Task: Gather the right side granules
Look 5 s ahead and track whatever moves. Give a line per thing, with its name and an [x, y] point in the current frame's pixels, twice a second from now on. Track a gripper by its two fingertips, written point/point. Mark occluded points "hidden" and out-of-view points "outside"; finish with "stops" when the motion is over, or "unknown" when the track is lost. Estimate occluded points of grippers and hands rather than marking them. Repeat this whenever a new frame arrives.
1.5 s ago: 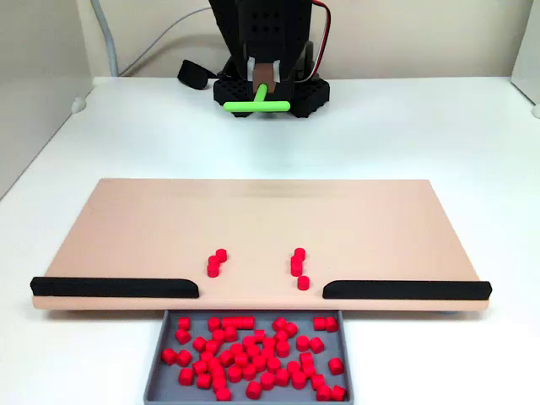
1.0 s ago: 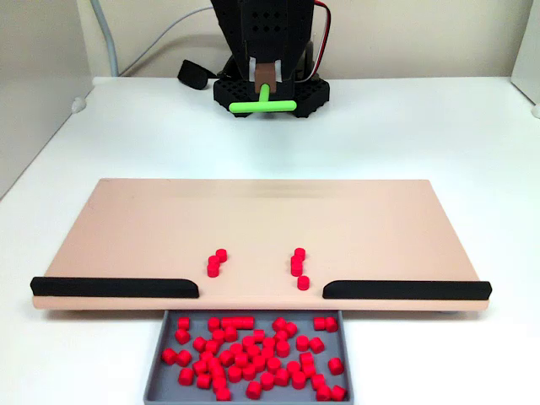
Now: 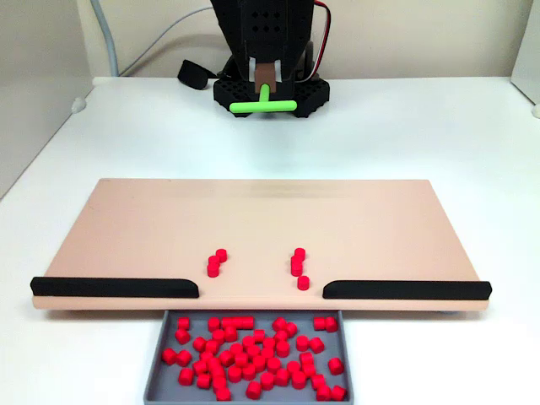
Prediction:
green T-shaped pusher with brown block: [264, 91] [265, 91] [265, 91] [255, 96] [204, 121] [173, 162] [146, 193] [140, 211] [150, 226] [154, 236] [158, 245]
gripper: [252, 76]/[265, 77] [252, 76]/[265, 76] [252, 76]/[265, 76] [245, 76]/[259, 76] [181, 106]/[193, 104] [132, 165]/[143, 161] [105, 186]/[113, 180] [97, 212]/[104, 206] [120, 227]/[126, 220] [124, 238]/[130, 231] [121, 248]/[127, 241]

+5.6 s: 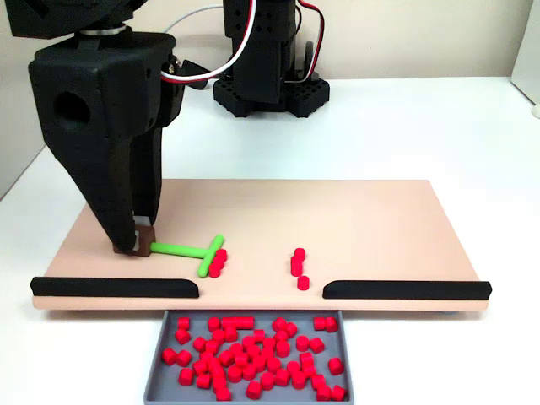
green T-shaped pusher with brown block: [170, 249] [183, 251] [197, 253] [208, 255] [212, 255] [206, 243] [188, 186] [227, 148] [265, 109] [281, 106] [283, 99]
red cylindrical granule: [221, 255] [236, 256] [251, 256] [264, 256] stops
red cylindrical granule: [218, 262] [234, 264] [249, 265] [263, 266] stops
red cylindrical granule: [214, 271] [230, 273] [246, 274] [260, 275] [265, 275] stops
gripper: [131, 251]/[137, 243] [145, 255]/[151, 246] [165, 259]/[169, 250] [174, 262]/[178, 252] [179, 262]/[183, 253] [178, 260]/[182, 251] [142, 175]/[149, 168] [186, 71]/[201, 70] [251, 86]/[263, 87] [269, 92]/[283, 92] [266, 85]/[280, 85]

